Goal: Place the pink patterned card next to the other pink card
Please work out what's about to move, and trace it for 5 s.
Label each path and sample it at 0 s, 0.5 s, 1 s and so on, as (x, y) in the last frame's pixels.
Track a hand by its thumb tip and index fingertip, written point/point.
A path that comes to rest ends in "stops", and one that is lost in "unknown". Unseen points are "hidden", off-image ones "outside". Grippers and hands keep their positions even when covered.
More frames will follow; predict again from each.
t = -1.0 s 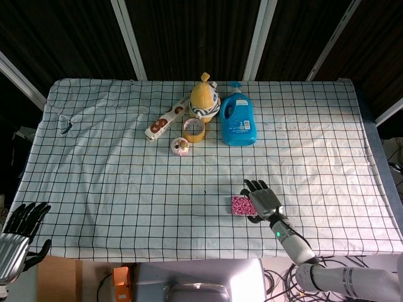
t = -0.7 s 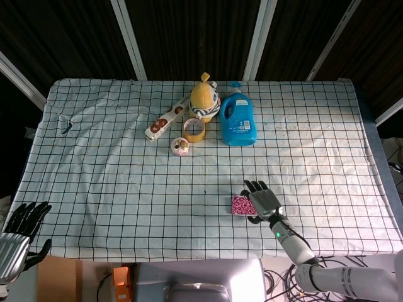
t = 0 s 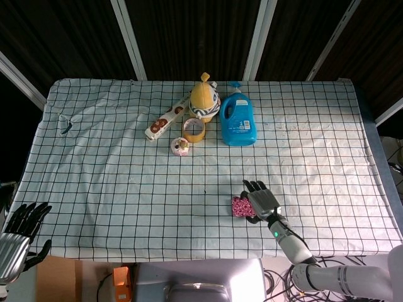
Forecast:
pink patterned card: (245, 207) (249, 202) (275, 189) stops
pink patterned card: hidden (246, 207) (246, 207) (246, 207) (246, 207) (246, 207) (246, 208) (247, 207) (228, 206) (212, 209) (210, 209)
right robot hand: (246, 217)/(241, 198) (250, 211)/(245, 192) (274, 197)/(273, 180) (274, 202)/(270, 179) (257, 213)/(251, 189) (246, 219)/(240, 197) (246, 218)/(242, 199) (248, 216)/(243, 197) (230, 215)/(225, 197) (214, 217)/(208, 197) (225, 218)/(216, 187)

